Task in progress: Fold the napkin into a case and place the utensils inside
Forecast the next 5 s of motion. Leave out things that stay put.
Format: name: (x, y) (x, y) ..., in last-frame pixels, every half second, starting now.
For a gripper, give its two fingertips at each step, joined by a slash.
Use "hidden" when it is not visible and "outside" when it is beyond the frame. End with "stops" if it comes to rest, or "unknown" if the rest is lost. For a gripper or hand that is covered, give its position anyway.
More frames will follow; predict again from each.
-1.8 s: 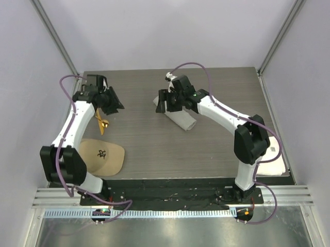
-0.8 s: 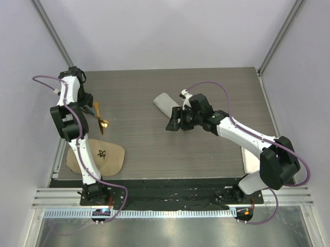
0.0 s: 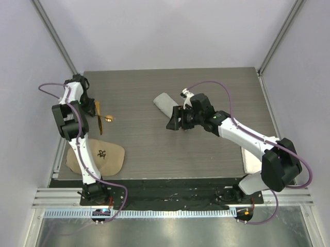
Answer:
gold spoon with green handle: (98, 115) (109, 106) (144, 121) (150, 120) (169, 109) (169, 110) (168, 119) (170, 126) (171, 128) (176, 128) (179, 132)
robot's left gripper: (94, 115)/(94, 115) (106, 102)/(106, 102) (146, 117)/(146, 117) (147, 114)/(150, 112) (146, 117)/(154, 119) (159, 122)/(167, 128) (150, 109)/(162, 118) (152, 116)/(162, 127) (162, 113)/(171, 129) (161, 117)/(167, 135) (170, 119)/(176, 136)
robot's right gripper: (167, 127)/(177, 126) (156, 123)/(167, 119) (142, 132)/(149, 128) (146, 134)/(147, 134) (159, 118)/(160, 118) (161, 117)/(161, 118) (161, 134)/(162, 134) (167, 142)/(167, 142) (166, 139)/(166, 140) (175, 143)/(175, 143) (174, 146)/(174, 147)

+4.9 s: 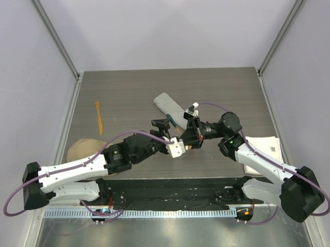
gold spoon with green handle: (179, 132) (178, 134) (180, 137) (174, 126) (168, 127) (167, 120) (170, 120) (173, 128) (176, 137) (177, 139) (170, 118)
robot's left gripper: (171, 120)/(176, 137) (172, 121)/(177, 138) (181, 128)/(181, 130) (174, 125)/(175, 128) (167, 138)/(168, 140) (169, 125)/(169, 125) (172, 124)/(173, 124) (165, 122)/(169, 123) (165, 110)/(170, 112) (176, 126)/(178, 128) (160, 105)/(160, 105)
robot's right gripper: (175, 146)/(175, 146) (174, 148)/(174, 148) (176, 145)/(176, 146) (179, 121)/(176, 128) (177, 120)/(182, 119) (178, 127)/(182, 120) (171, 114)/(172, 112) (165, 115)/(165, 115) (173, 137)/(173, 137) (173, 139)/(173, 139) (182, 131)/(188, 132)

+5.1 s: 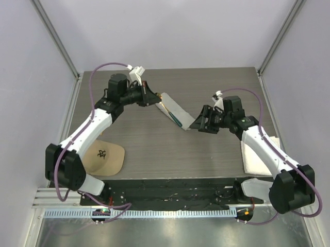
gold spoon with green handle: (168, 110) (165, 90) (165, 93) (166, 96) (166, 98) (165, 99) (166, 99) (169, 105) (171, 105) stops
robot's left gripper: (160, 99)/(160, 99) (160, 83)/(160, 83) (160, 84)/(160, 84) (161, 89)/(161, 89) (162, 89)/(162, 89) (160, 92)/(160, 92) (162, 90)/(162, 90) (165, 99)/(165, 99) (167, 97)/(167, 97) stops
robot's right gripper: (190, 127)/(198, 130) (200, 134)/(202, 136) (196, 133)/(198, 135) (195, 134)/(196, 135) (194, 133)/(195, 135) (193, 132)/(194, 133) (193, 133)/(194, 134) (192, 132)/(193, 133) (194, 133)/(195, 133) (198, 124)/(198, 124) (192, 129)/(192, 129)

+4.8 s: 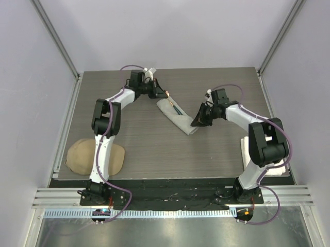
gold spoon with green handle: (173, 104) (173, 104) (173, 103) (175, 104) (178, 107) (178, 105) (178, 107) (178, 108) (179, 110) (181, 112) (183, 115)
robot's left gripper: (168, 96)/(168, 96) (169, 98)/(169, 98) (169, 94)/(169, 94) (172, 94)/(172, 94) (173, 100)/(173, 100) (175, 95)/(175, 95) (174, 100)/(174, 100) (174, 102)/(174, 102) (174, 105)/(174, 105) (176, 106)/(176, 106) (175, 108)/(178, 107)

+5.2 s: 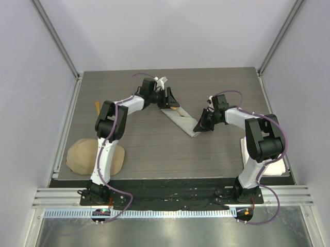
orange-gold knife: (99, 118) (99, 118) hidden (99, 118) (99, 118) (99, 119) (103, 118) (102, 118) (103, 120) (104, 121) (111, 122)
robot's left gripper: (174, 107)/(179, 105) (172, 101)/(180, 99) (147, 85)/(160, 82) (102, 98)/(113, 96) (93, 113)/(101, 111) (96, 116)/(102, 114) (111, 118)/(111, 118) (108, 117)/(119, 112) (93, 112)/(102, 107) (98, 112)/(100, 111) (106, 115)/(106, 115)
robot's right gripper: (195, 130)/(195, 130) (195, 130)/(195, 130) (196, 130)/(196, 130) (189, 116)/(198, 118) (180, 125)/(190, 125) (178, 127)/(188, 126) (170, 130)/(180, 129) (163, 134)/(172, 132) stops

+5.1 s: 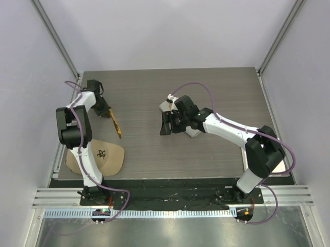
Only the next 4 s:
orange-gold knife: (115, 122) (131, 122) stops
robot's left gripper: (110, 117)/(110, 117) (128, 125)/(128, 125) (128, 114)/(129, 113) (128, 112)/(133, 110) (126, 109)/(131, 107) stops
robot's right gripper: (161, 134)/(170, 132) (150, 134)/(159, 131) (144, 126)/(146, 125) (135, 131)/(135, 131) (129, 138)/(129, 138) (130, 138)/(130, 138) (131, 136)/(131, 136) (133, 136)/(133, 136) (136, 138)/(136, 138)

